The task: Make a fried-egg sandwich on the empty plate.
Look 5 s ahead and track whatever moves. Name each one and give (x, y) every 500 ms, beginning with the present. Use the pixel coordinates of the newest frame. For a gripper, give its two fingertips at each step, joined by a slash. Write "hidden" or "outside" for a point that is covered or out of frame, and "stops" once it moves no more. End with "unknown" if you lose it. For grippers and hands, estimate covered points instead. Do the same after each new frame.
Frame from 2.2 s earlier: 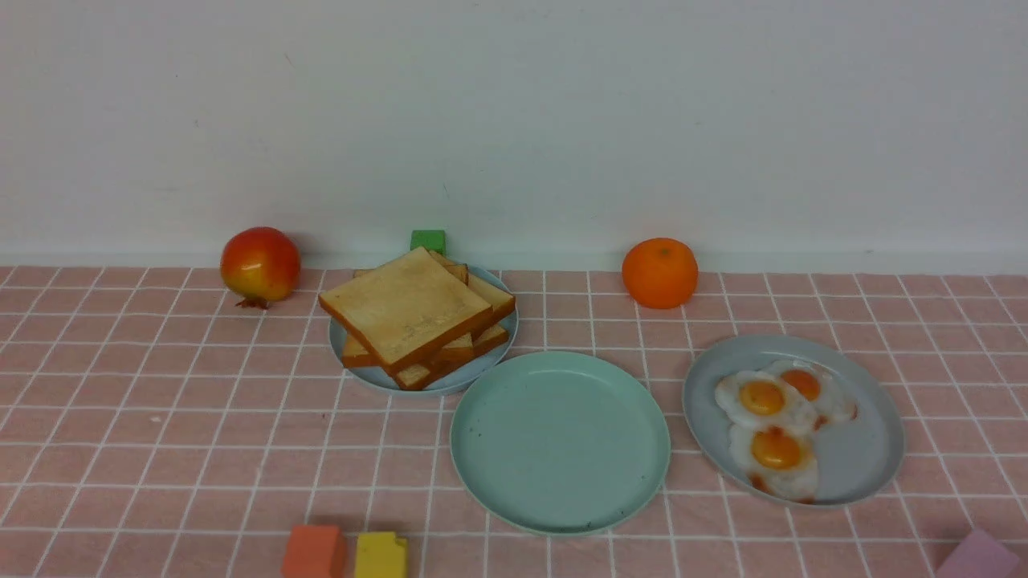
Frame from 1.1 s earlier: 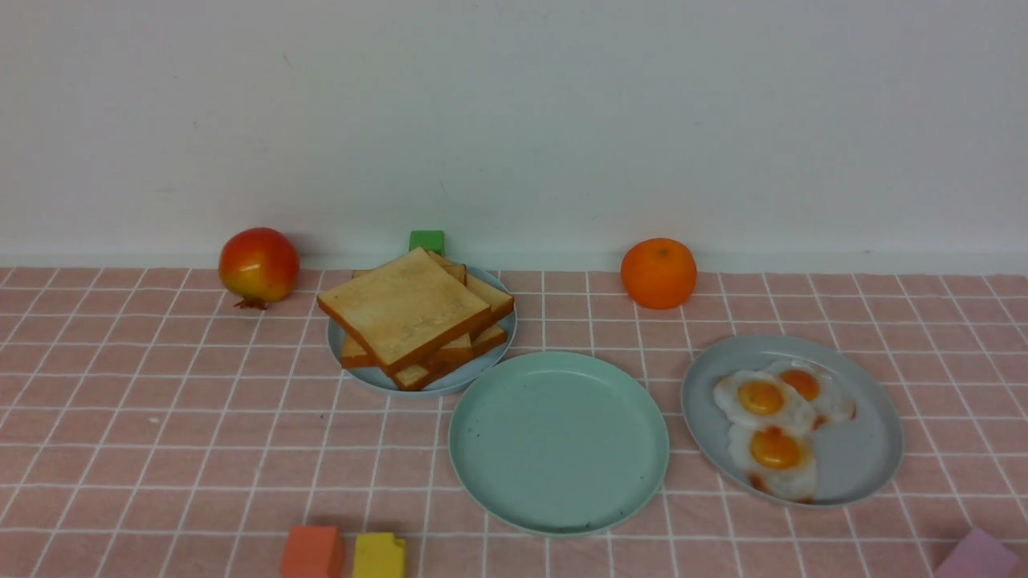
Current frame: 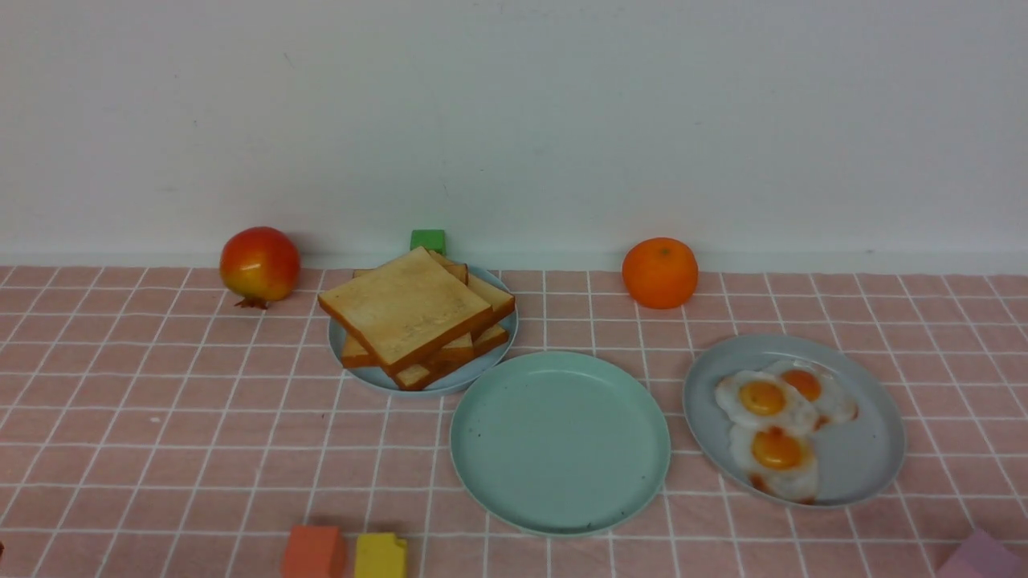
toast slice: (405, 308) (405, 308) (405, 308) (405, 308) (405, 308) (404, 305) (399, 289) (394, 273) (401, 271) (457, 328) (513, 385)
robot's left gripper: outside outside (8, 276)/(46, 255) (251, 357)/(276, 338) (271, 294)/(307, 264) (315, 317)/(340, 284) (328, 311)/(347, 281) (339, 300)/(343, 294) (320, 208)/(323, 201) (510, 318)/(516, 316) (517, 353)/(523, 353)
robot's right gripper: outside outside outside (905, 450)/(940, 454) (871, 479)/(903, 479) (852, 467)/(883, 470) (849, 455)/(879, 459) (849, 452)/(879, 456) (855, 455)/(887, 458) (878, 459)/(912, 459) (877, 450)/(910, 451)

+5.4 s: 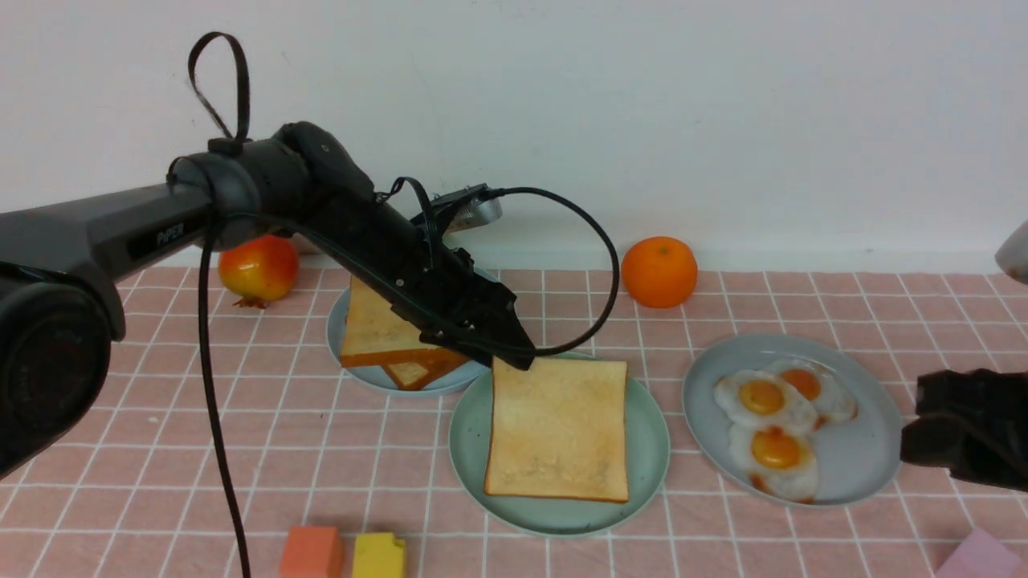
fried egg: (765, 401) (765, 401) (764, 401) (761, 401) (759, 400) (740, 379) (710, 346) (581, 388) (546, 414) (549, 425) (551, 429)
robot's left gripper: (506, 363)/(534, 363) (454, 301)/(502, 301) (449, 244)/(498, 273) (408, 413)/(444, 438) (411, 411)/(442, 432) (416, 412)/(447, 433) (424, 406)/(456, 424) (411, 401)/(444, 418) (411, 401)/(444, 418) (413, 388)/(449, 400) (292, 333)/(325, 318)
robot's right gripper: (900, 447)/(949, 461) (872, 407)/(922, 435) (809, 397)/(844, 426) (794, 408)/(826, 437) (787, 414)/(803, 430) (788, 410)/(797, 419) (776, 332)/(782, 339) (601, 374)/(607, 378) (575, 395)/(581, 399) (587, 369)/(631, 379) (708, 277)/(769, 277)

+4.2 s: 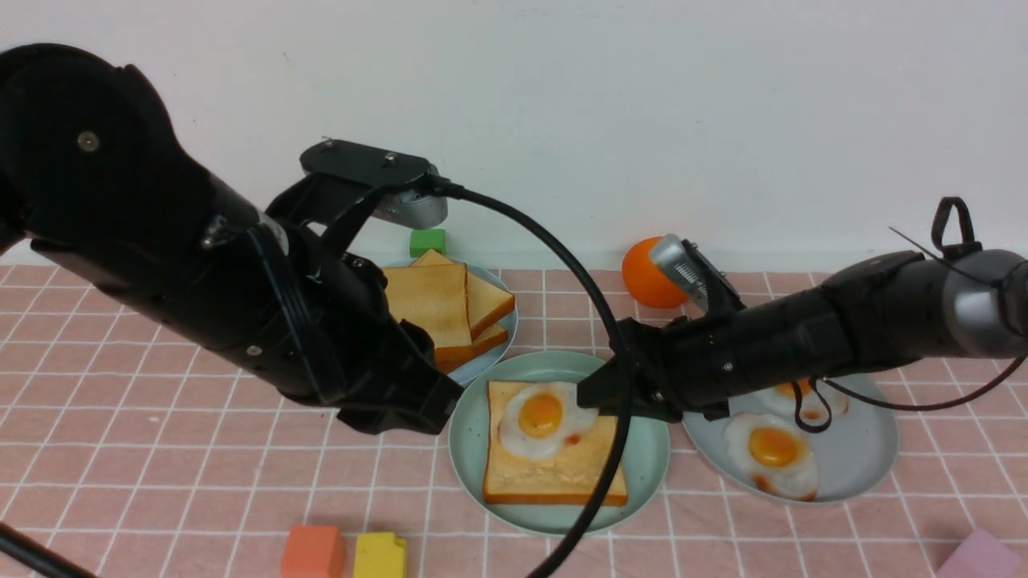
toast slice: (408, 315) (408, 315) (408, 315) (408, 315) (412, 311) (418, 311) (421, 313) (419, 303) (416, 278) (467, 306) (558, 393)
robot's left gripper: (411, 401)/(444, 418) (379, 338)/(416, 340) (314, 351)/(345, 327) (336, 358)/(365, 334) (339, 375)/(368, 352) (354, 368)/(381, 345) (358, 363)/(385, 345) (362, 364)/(390, 346) (380, 342)/(386, 337) (385, 342)/(392, 337) (494, 440)/(503, 437)
robot's right gripper: (575, 398)/(587, 405) (620, 308)/(675, 310) (722, 312)/(782, 309) (697, 311)/(753, 312) (687, 300)/(741, 306) (685, 302)/(739, 308) (685, 305)/(739, 312) (678, 299)/(731, 309) (678, 298)/(730, 309) (687, 290)/(742, 300) (727, 313)/(787, 314)

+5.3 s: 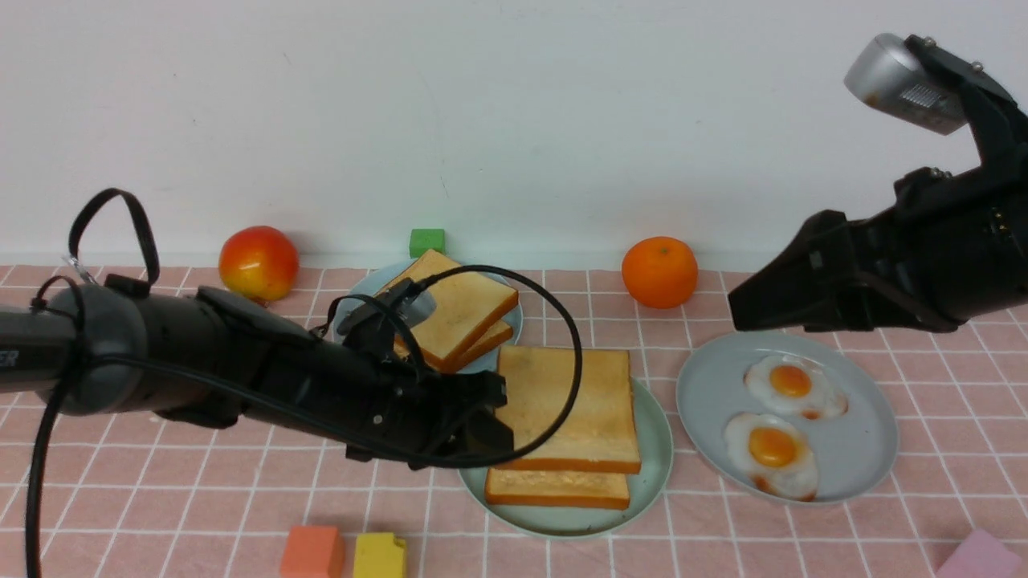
robot's left gripper: (501, 450)/(511, 447) (500, 442)/(510, 439) (495, 448)/(523, 438) (428, 457)/(487, 454) (383, 443)/(387, 443) outside outside (34, 564)/(36, 564) outside outside outside
robot's right gripper: (735, 312)/(795, 311) (735, 313)/(795, 312) (735, 313)/(795, 313) (790, 295)/(851, 284) (979, 388)/(979, 388) outside outside outside outside outside outside

